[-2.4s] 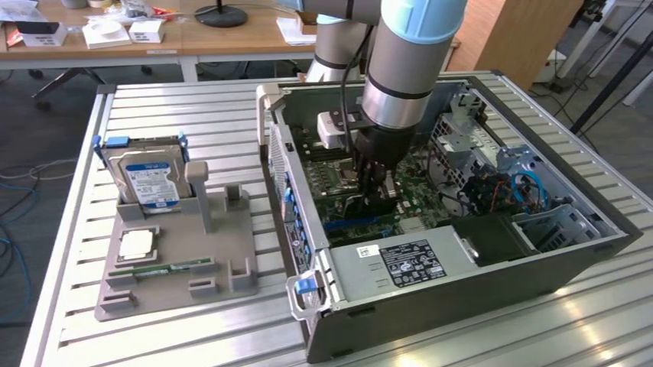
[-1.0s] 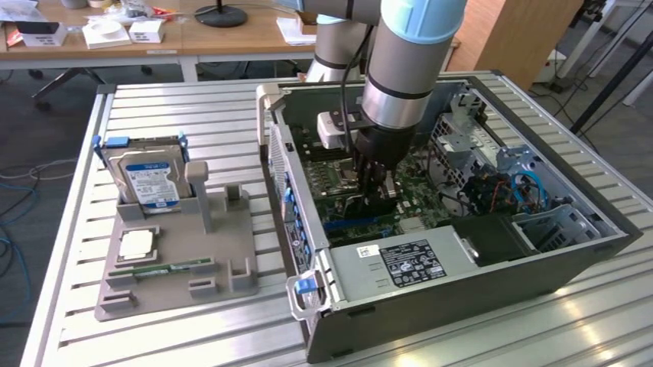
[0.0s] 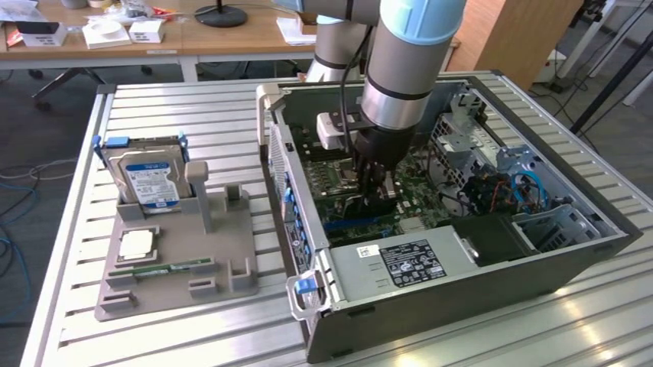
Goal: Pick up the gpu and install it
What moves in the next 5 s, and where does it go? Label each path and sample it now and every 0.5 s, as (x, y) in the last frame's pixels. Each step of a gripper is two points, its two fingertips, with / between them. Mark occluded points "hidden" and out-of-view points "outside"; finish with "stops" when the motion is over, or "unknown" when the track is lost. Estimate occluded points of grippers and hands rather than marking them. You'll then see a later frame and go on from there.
gripper: (359, 201)/(362, 208) (359, 201)/(362, 208) (359, 201)/(362, 209) (359, 201)/(362, 209) (359, 201)/(362, 209) (358, 199)/(363, 210) (358, 199)/(363, 210) (358, 198)/(363, 209) (359, 194)/(364, 206) (361, 189)/(366, 200) (363, 181)/(368, 193)

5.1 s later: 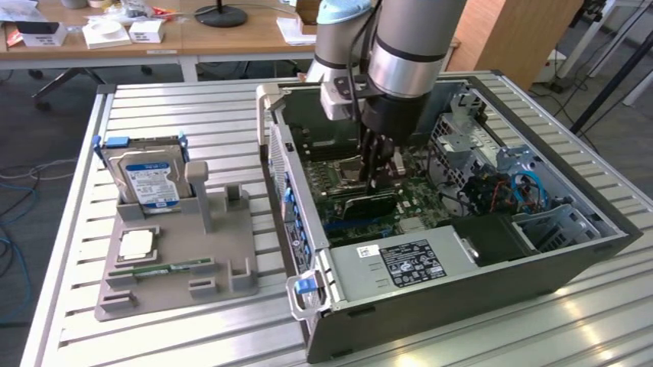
gripper: (364, 180)/(369, 191) (366, 172)/(371, 183) (368, 164)/(373, 176) (369, 161)/(374, 172) (369, 161)/(374, 172) (369, 161)/(374, 172) (370, 163)/(373, 170) (372, 166)/(372, 166) (371, 167)/(371, 167) (370, 171)/(370, 171) (369, 175)/(369, 176)

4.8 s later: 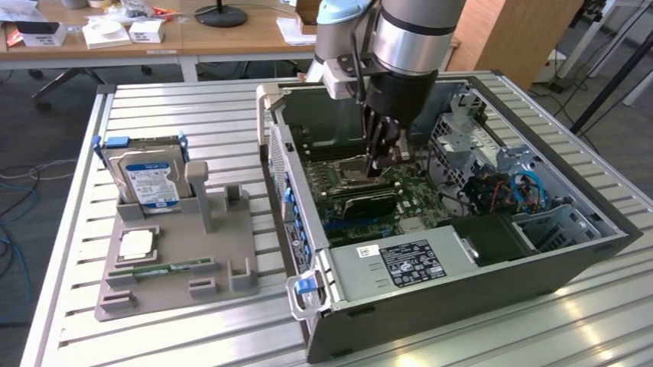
gripper: (369, 174)/(369, 174) (368, 178)/(368, 178) (367, 182)/(367, 182) (366, 186)/(366, 186) (365, 187)/(366, 187) (365, 188)/(366, 188) (365, 189)/(365, 190) stops

